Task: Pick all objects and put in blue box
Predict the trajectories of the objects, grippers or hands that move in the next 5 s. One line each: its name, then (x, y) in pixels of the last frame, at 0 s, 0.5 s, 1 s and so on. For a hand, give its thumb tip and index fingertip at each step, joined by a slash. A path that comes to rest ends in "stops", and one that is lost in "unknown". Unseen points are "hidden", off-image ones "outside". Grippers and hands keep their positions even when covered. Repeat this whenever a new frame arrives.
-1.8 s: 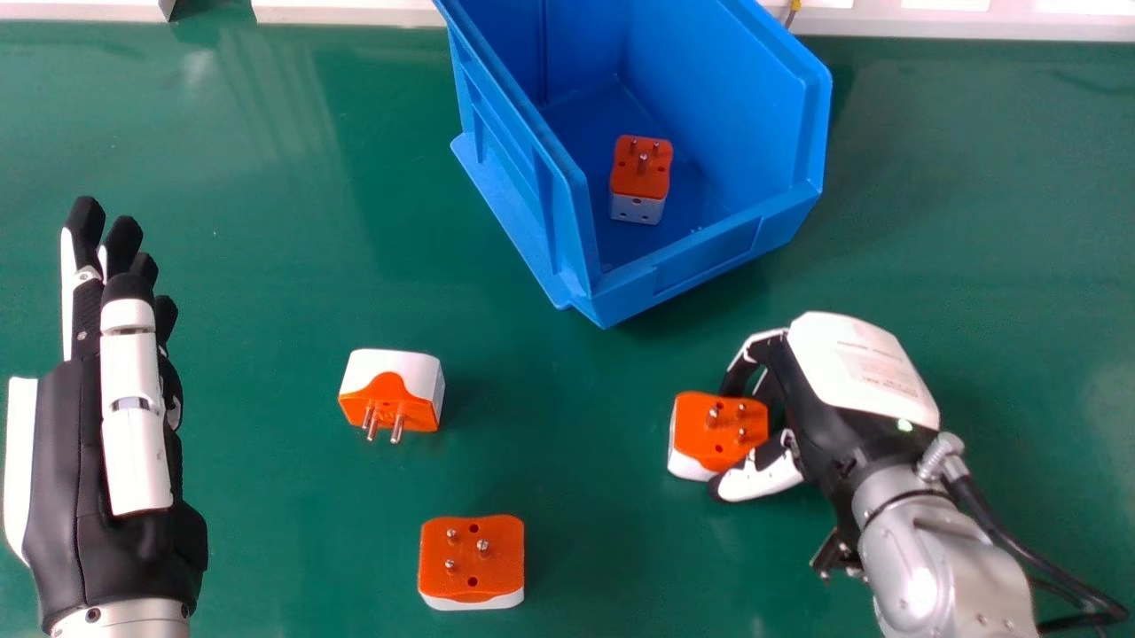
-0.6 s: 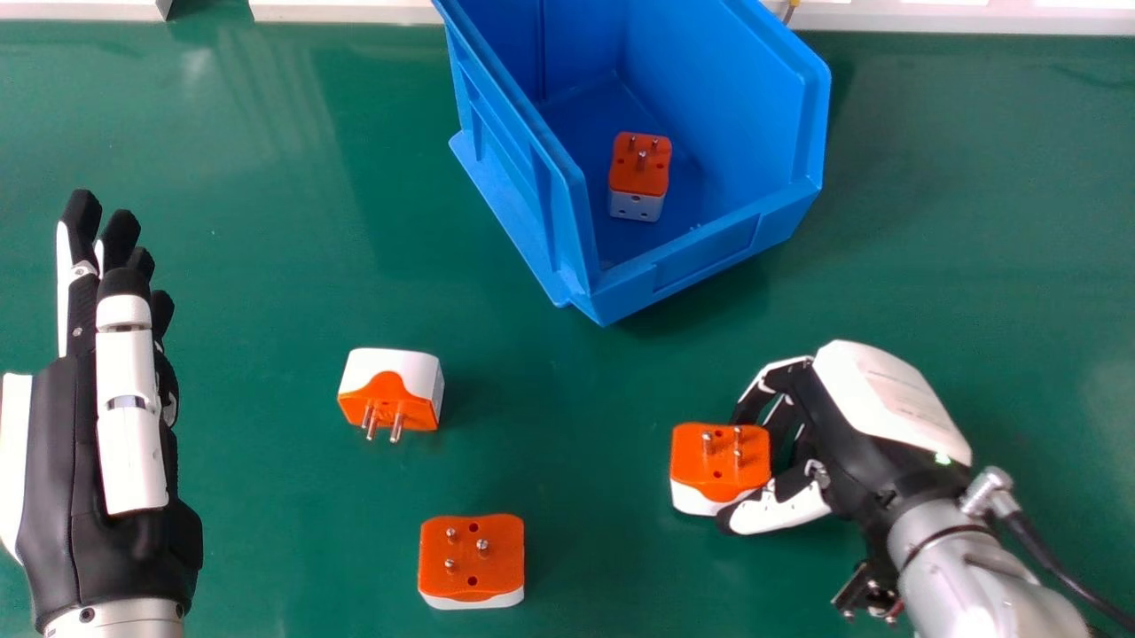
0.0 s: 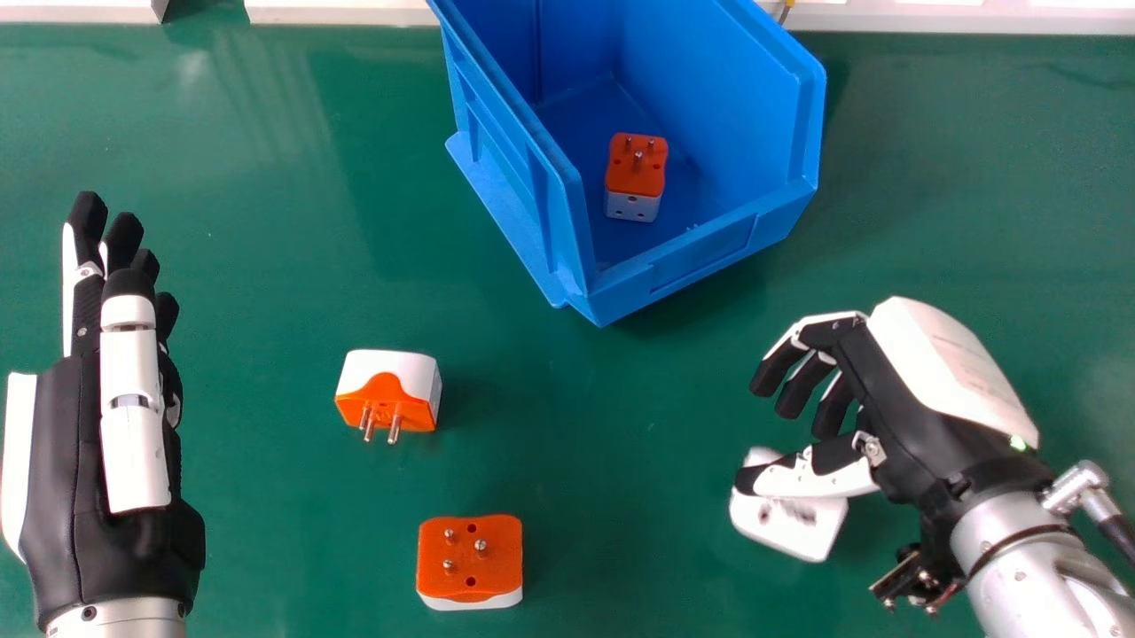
orange and white plug adapter: (789, 505) (789, 541) (789, 555) (789, 555) (789, 555) (789, 555) (789, 555) (789, 555) (787, 551) (789, 528) (793, 514)
left robot hand: (128, 278)/(89, 198) (125, 277)/(86, 197) (125, 274)/(86, 194) (126, 275)/(86, 195) (126, 279)/(86, 202) (126, 276)/(87, 197) (123, 268)/(85, 189) (118, 260)/(81, 183) (110, 250)/(73, 175) (104, 241)/(86, 161) (100, 238)/(93, 156)
right robot hand: (743, 480)/(759, 386) (743, 483)/(759, 390) (745, 486)/(762, 392) (755, 524)/(766, 391) (762, 592)/(773, 385) (763, 629)/(770, 409) (762, 632)/(763, 433) (758, 621)/(757, 444) (752, 604)/(752, 447) (750, 575)/(752, 454) (757, 555)/(760, 453)

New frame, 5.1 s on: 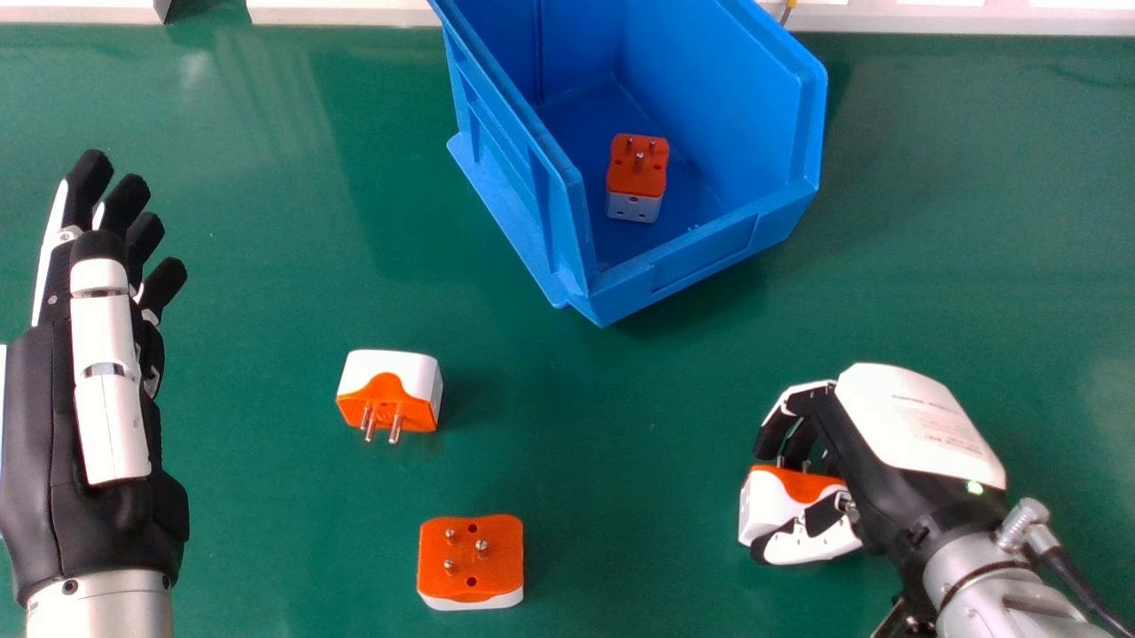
orange and white plug adapter: (794, 512) (784, 503) (793, 475) (798, 451) (795, 369) (775, 262) (711, 200) (647, 137) (598, 124) stops
left robot hand: (99, 237)/(94, 156) (101, 246)/(94, 167) (97, 253)/(78, 177) (105, 256)/(82, 181) (113, 255)/(81, 181) (121, 252)/(83, 177) (117, 249)/(81, 173) (114, 246)/(78, 169) (117, 246)/(85, 168) stops
right robot hand: (759, 551)/(763, 452) (755, 537)/(759, 441) (764, 510)/(771, 409) (766, 491)/(774, 390) (759, 415)/(767, 305) (738, 319)/(745, 195) (678, 250)/(681, 136) (619, 181)/(618, 76) (580, 156)/(562, 73) stops

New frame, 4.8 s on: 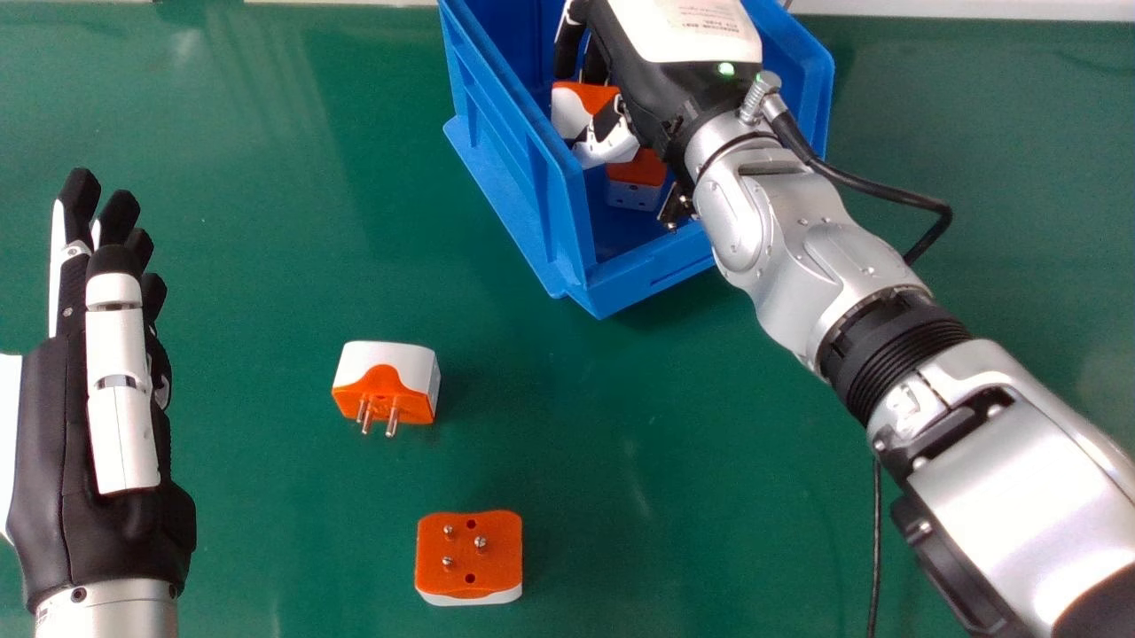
orange and white plug adapter: (596, 121) (599, 113) (602, 123) (605, 190) (605, 190) (606, 190) (607, 190) (600, 194) stops
orange and white plug adapter: (637, 167) (637, 167) (643, 167) (667, 167) (667, 167) (667, 167) (667, 167) (660, 171) stops
left robot hand: (113, 252)/(83, 175) (113, 253)/(95, 175) (112, 255)/(107, 177) (108, 260)/(118, 184) (109, 260)/(132, 184) (119, 259)/(125, 181) (128, 262)/(104, 187) (133, 266)/(96, 195) (134, 281)/(91, 207) (133, 299)/(89, 223) (135, 312)/(91, 235)
right robot hand: (578, 154)/(560, 71) (576, 147)/(567, 60) (574, 140)/(572, 50) (574, 136)/(569, 36) (576, 132)/(570, 4) (565, 65)/(573, 0) (594, 84)/(603, 0) (641, 256)/(639, 84) (645, 432)/(633, 229) (619, 563)/(586, 369) (589, 630)/(509, 460)

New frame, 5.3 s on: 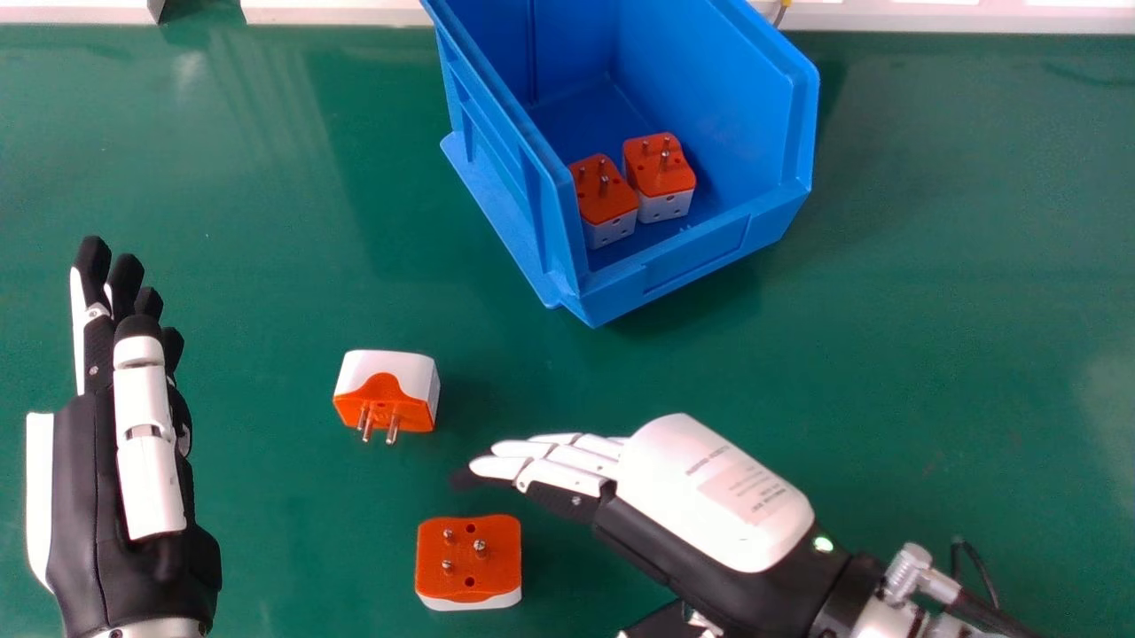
left robot hand: (138, 321)/(94, 243) (140, 337)/(99, 260) (132, 343)/(91, 268) (127, 338)/(88, 265) (130, 330)/(92, 257) (131, 328)/(94, 255) (121, 326)/(83, 255) (116, 327)/(79, 256) (112, 328)/(77, 257) (114, 326)/(79, 257) (116, 319)/(81, 248)
right robot hand: (576, 636)/(459, 480) (537, 636)/(445, 418) (507, 636)/(447, 412) (526, 636)/(449, 454) (516, 636)/(465, 494) (502, 636)/(454, 491) (498, 629)/(450, 484) (496, 629)/(445, 493) (496, 630)/(439, 503) (497, 634)/(436, 516) (483, 629)/(427, 515)

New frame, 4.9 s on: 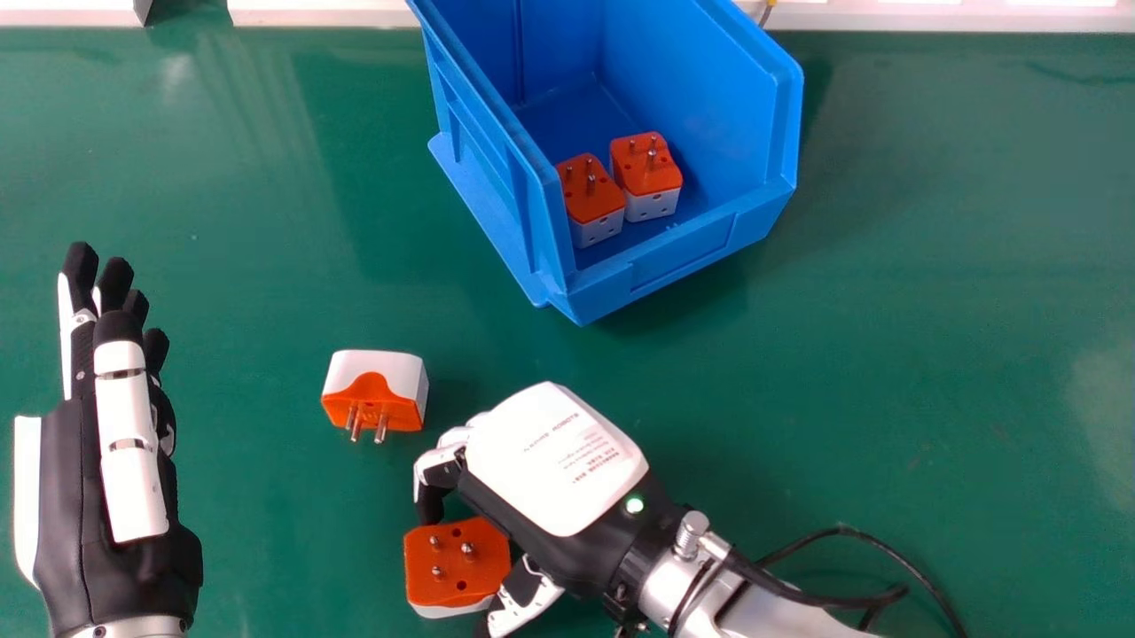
orange and white plug adapter: (458, 567) (445, 562) (445, 558) (449, 541) (463, 512) (468, 515) (473, 519) (482, 520) (516, 508) (579, 468) (647, 397)
right robot hand: (486, 631)/(429, 516) (474, 620)/(420, 512) (475, 615)/(422, 512) (477, 592)/(433, 494) (488, 562)/(447, 464) (495, 565)/(451, 469) (502, 568)/(454, 473) (513, 570)/(462, 475) (545, 562)/(495, 459) (599, 530)/(560, 416) (657, 462)/(631, 341)

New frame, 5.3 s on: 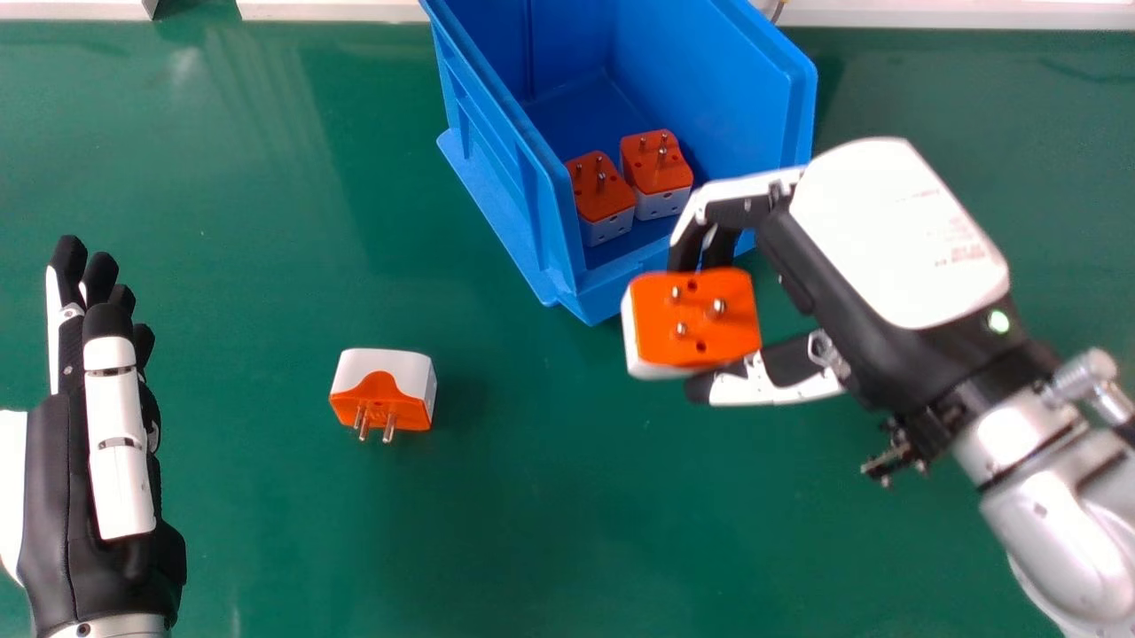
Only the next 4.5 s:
orange and white plug adapter: (692, 324) (679, 197) (630, 148) (593, 112) (604, 123) (617, 129) (631, 121) (597, 110) (585, 89) (585, 89)
left robot hand: (106, 312)/(69, 241) (113, 315)/(78, 248) (112, 309)/(76, 238) (109, 300)/(74, 228) (106, 286)/(70, 214) (103, 273)/(67, 202) (105, 264)/(66, 193) (113, 254)/(69, 185) (120, 248)/(76, 179) (120, 243)/(75, 173)
right robot hand: (695, 390)/(679, 268) (681, 259)/(672, 142) (639, 206)/(623, 96) (608, 164)/(586, 61) (623, 172)/(599, 72) (637, 175)/(614, 80) (649, 167)/(631, 73) (609, 160)/(601, 4) (604, 163)/(599, 0) (599, 159)/(594, 0)

